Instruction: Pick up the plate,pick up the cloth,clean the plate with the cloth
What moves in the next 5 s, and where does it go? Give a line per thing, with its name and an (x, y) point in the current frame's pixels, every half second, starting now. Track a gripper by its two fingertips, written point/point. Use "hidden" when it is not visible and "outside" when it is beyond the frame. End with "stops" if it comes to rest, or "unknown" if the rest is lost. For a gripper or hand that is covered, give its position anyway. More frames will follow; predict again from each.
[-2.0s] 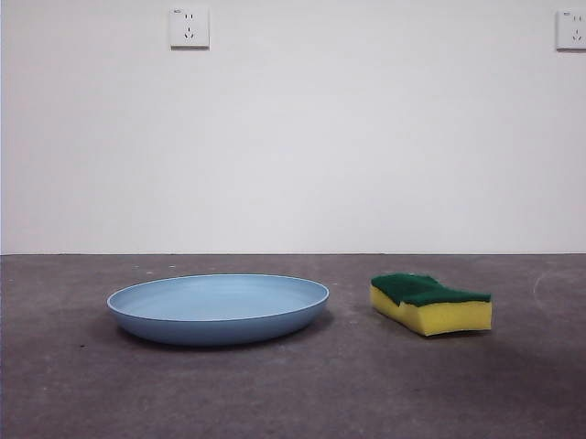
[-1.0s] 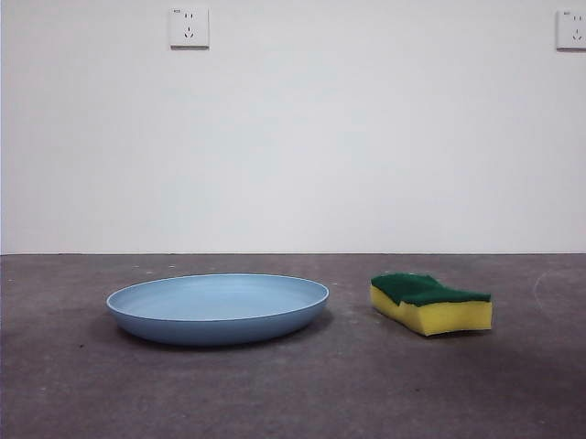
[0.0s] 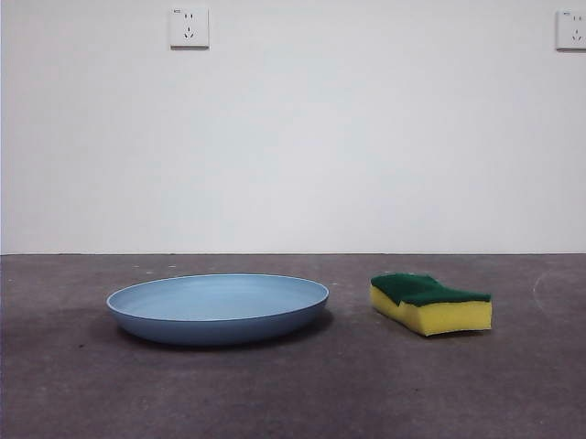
blue plate: (218, 309) (218, 309) (218, 309) (218, 309) (226, 309) (213, 244) (193, 208) (189, 205) (186, 207) (246, 188) (283, 185)
yellow and green sponge: (430, 305) (430, 305) (430, 305) (430, 305) (430, 305) (430, 305) (430, 305) (437, 305) (393, 197) (296, 137) (229, 185)
left gripper: outside (22, 152)/(62, 117) (74, 219)/(138, 199) (104, 294)/(169, 281) (138, 299)/(158, 298) (132, 221)/(139, 224) (114, 180)/(121, 182) (111, 175)/(117, 178) (110, 175)/(116, 178) (162, 163)/(168, 166) (195, 155)/(202, 156)
right gripper: outside (553, 100)/(584, 137) (538, 91)/(584, 128) (535, 90)/(584, 126) (533, 88)/(584, 124) (464, 128)/(545, 164) (393, 232)/(473, 247) (402, 301)/(453, 292) (387, 197)/(411, 189) (290, 134)/(310, 132) (225, 179)/(246, 181)

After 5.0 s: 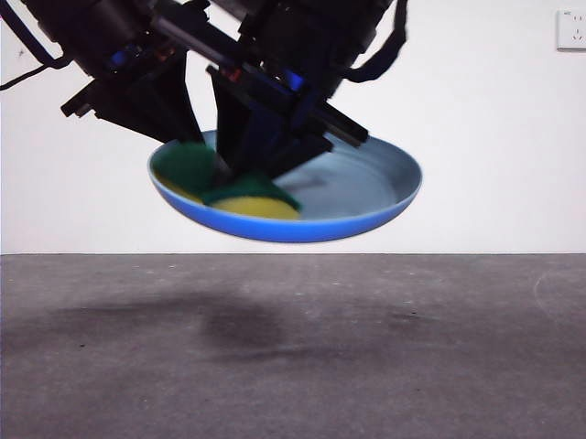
blue plate: (285, 185) (262, 212) (289, 181) (275, 198) (228, 249) (219, 292) (215, 309) stops
yellow and green sponge: (226, 187) (349, 207) (239, 180) (378, 161) (341, 56) (432, 29) (452, 130) (430, 277) (442, 300) stops
left gripper: (196, 155)/(203, 155) (170, 170)/(176, 172) (197, 144)/(204, 144) (175, 170)/(182, 170) (137, 217)/(150, 218) (117, 274)/(154, 274) (123, 192)/(177, 184) (126, 76)/(183, 54) (117, 65)/(167, 46) (96, 72)/(125, 71) outside
right gripper: (223, 181)/(244, 183) (342, 211)/(357, 200) (234, 170)/(255, 171) (368, 172)/(385, 156) (335, 58)/(354, 52) (421, 28)/(440, 22) (441, 131)/(460, 124) (411, 283)/(443, 274) (394, 283)/(465, 272) (410, 175)/(468, 176) outside

